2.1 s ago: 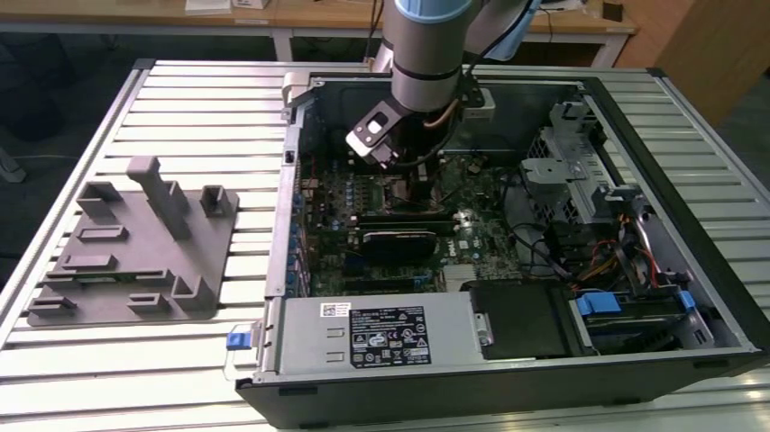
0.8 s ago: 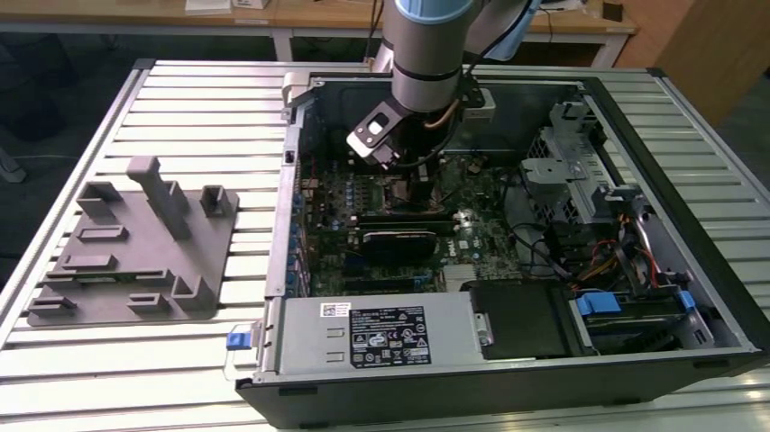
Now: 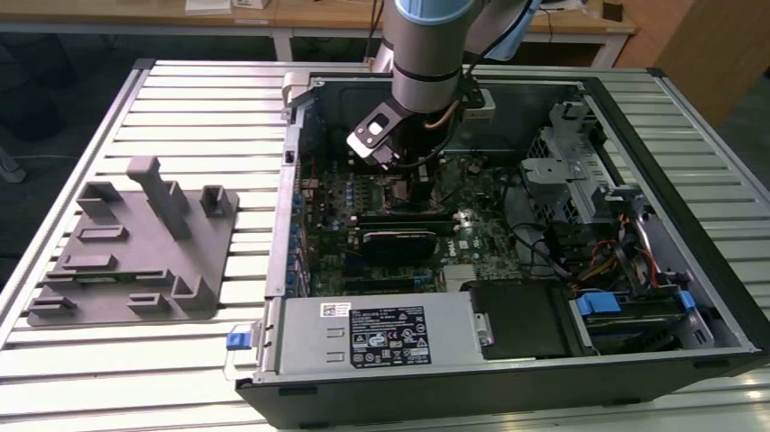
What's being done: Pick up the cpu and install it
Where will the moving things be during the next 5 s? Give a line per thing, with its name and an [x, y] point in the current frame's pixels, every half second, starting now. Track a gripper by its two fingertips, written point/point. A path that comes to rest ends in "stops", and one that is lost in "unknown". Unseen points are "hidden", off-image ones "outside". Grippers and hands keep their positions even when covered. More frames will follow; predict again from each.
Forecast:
gripper: [412, 206]/[409, 184] [412, 206]/[409, 184] [413, 208]/[408, 180] [413, 207]/[408, 179] [413, 204]/[409, 176] [414, 201]/[409, 173] [414, 201]/[409, 173] [413, 200]/[410, 175] [413, 195]/[410, 182] [412, 190]/[411, 186] [411, 188]/[411, 188]

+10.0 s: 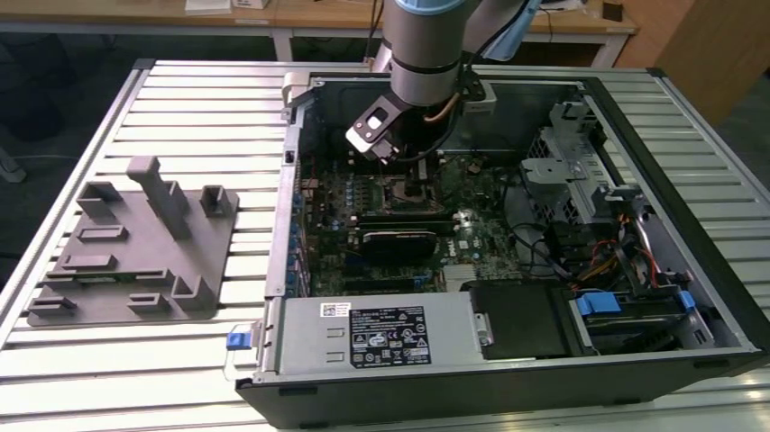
gripper: [412, 191]/[412, 191] [412, 188]/[412, 187] [413, 182]/[413, 182] [414, 176]/[414, 176] [416, 169]/[416, 168] [417, 162]/[417, 161] [418, 159]/[418, 159] [418, 158]/[418, 158] [419, 158]/[419, 158] [422, 158]/[422, 158] [426, 158]/[426, 158]

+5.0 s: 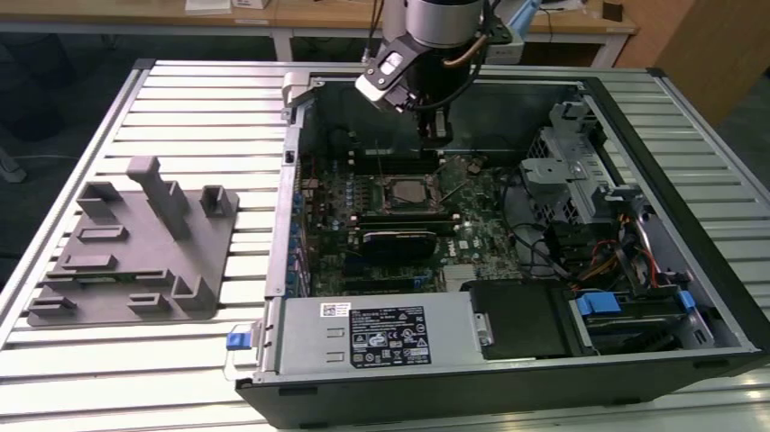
gripper: [426, 158]/[426, 158] [430, 158]/[430, 158] [436, 158]/[436, 158] [441, 158]/[441, 158] [446, 158]/[446, 158] [451, 159]/[451, 158] [456, 159]/[456, 159] [461, 160]/[461, 160] [466, 161]/[466, 160] [471, 162]/[471, 161] [475, 163]/[475, 162]

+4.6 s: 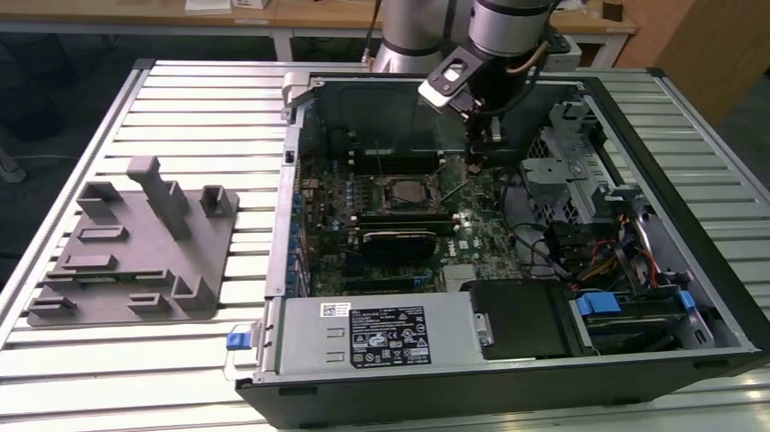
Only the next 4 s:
gripper: [472, 162]/[472, 162] [476, 163]/[475, 163] [478, 165]/[478, 165] [477, 168]/[477, 168] [476, 170]/[476, 169] [476, 170]/[476, 170] [471, 170]/[471, 169] [465, 170]/[465, 170] [458, 170]/[458, 170]

